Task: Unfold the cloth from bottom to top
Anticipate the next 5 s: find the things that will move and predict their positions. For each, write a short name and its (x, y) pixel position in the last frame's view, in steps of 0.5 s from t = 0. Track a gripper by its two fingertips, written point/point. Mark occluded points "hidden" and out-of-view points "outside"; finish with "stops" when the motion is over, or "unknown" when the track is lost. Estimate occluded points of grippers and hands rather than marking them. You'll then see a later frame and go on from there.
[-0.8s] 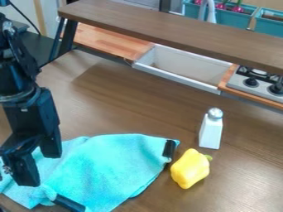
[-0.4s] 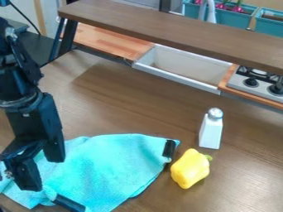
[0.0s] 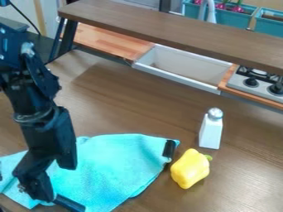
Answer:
turquoise cloth: (88, 169) (88, 169) (88, 169) (88, 169) (88, 169) (88, 169) (88, 169) (87, 169) (85, 167) (82, 163) (76, 154)
pink and purple toy cupcake: hidden hidden hidden hidden hidden hidden hidden hidden hidden (76, 157) (79, 149)
black robot gripper: (45, 200)/(69, 168) outside outside outside outside outside outside outside outside (43, 140)/(53, 132) (41, 104)/(49, 99)

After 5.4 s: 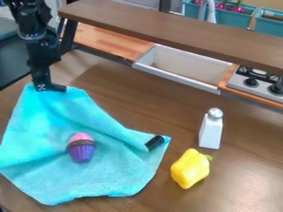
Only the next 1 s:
turquoise cloth: (74, 148) (72, 146) (70, 143)
pink and purple toy cupcake: (81, 147) (78, 147) (74, 147)
black robot gripper: (42, 91)/(47, 87) (35, 90)/(41, 86) (29, 90)/(34, 86)

